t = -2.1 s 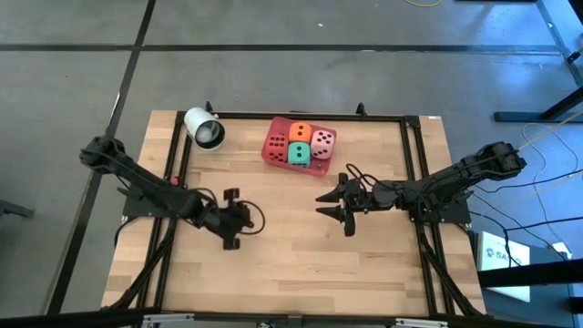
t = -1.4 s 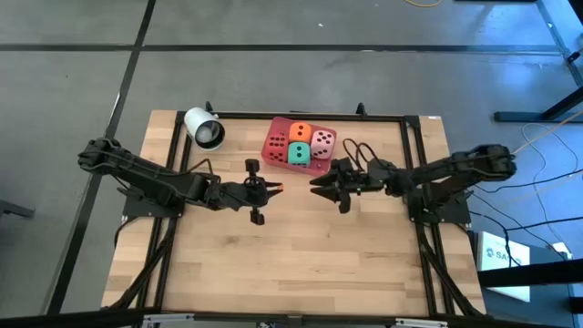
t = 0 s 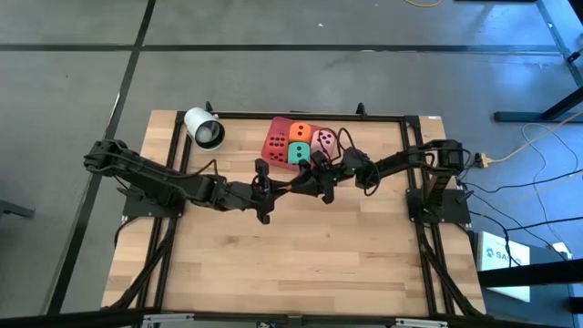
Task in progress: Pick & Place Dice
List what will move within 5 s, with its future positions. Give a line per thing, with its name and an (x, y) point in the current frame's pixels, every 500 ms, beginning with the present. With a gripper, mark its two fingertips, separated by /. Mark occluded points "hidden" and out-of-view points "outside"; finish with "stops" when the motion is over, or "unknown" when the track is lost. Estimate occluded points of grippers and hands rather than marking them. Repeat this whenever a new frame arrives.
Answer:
small orange die: (288, 188) (289, 189) (289, 190) (290, 191) (290, 191) (290, 191) (290, 192) (289, 188) (289, 168) hidden hidden
robot's left gripper: (290, 174)/(290, 176) (291, 175)/(291, 177) (291, 176)/(291, 178) (292, 174)/(292, 176) (292, 173)/(292, 177) (293, 175)/(293, 183) (289, 169)/(290, 182) (269, 161)/(272, 174) (263, 157)/(266, 169) (260, 147)/(264, 157) (256, 142)/(261, 151)
robot's right gripper: (290, 189)/(287, 185) (289, 189)/(288, 187) (290, 190)/(289, 188) (289, 191)/(287, 188) (289, 191)/(287, 189) (289, 191)/(287, 190) (289, 192)/(288, 190) (289, 190)/(288, 188) (287, 172)/(286, 170) (304, 160)/(305, 157) (317, 159)/(319, 156)

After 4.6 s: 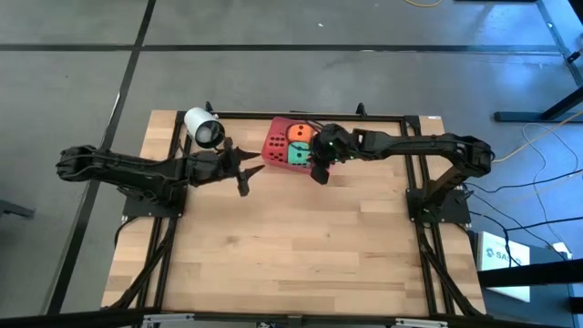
robot's left gripper: (258, 146)/(263, 155) (256, 144)/(261, 152) (256, 146)/(261, 155) (256, 146)/(261, 154) (256, 146)/(261, 154) (256, 145)/(261, 154) (254, 151)/(255, 154) (234, 154)/(234, 154) (225, 163)/(225, 163) (227, 165)/(227, 165) (229, 169)/(229, 169)
robot's right gripper: (307, 159)/(308, 157) (317, 160)/(319, 158) (316, 165)/(317, 163) (317, 165)/(318, 163) (315, 169)/(318, 162) (316, 161)/(320, 153) (322, 149)/(322, 149) (341, 152)/(341, 151) (356, 164)/(356, 164) (366, 177)/(366, 177) (373, 179)/(373, 179)

